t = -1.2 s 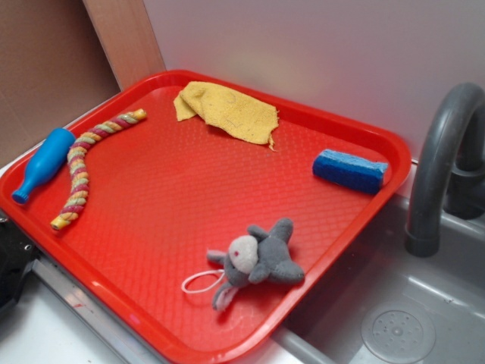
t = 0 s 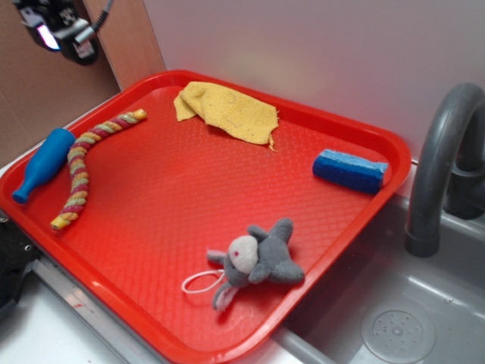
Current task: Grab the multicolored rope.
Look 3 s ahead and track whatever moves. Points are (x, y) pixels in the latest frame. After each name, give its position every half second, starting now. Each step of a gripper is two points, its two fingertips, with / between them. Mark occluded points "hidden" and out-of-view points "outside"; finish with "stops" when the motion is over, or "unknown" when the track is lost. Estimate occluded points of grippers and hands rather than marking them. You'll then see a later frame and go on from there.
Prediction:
multicolored rope: (83, 155) (83, 155) (83, 155) (83, 156) (83, 156) (83, 156) (86, 171)
robot's right gripper: (48, 46)/(74, 56) (97, 88)/(114, 106) (103, 103)/(121, 119) (114, 114)/(128, 133) (120, 118)/(129, 131) (122, 123)/(128, 132) (120, 104)/(131, 111)

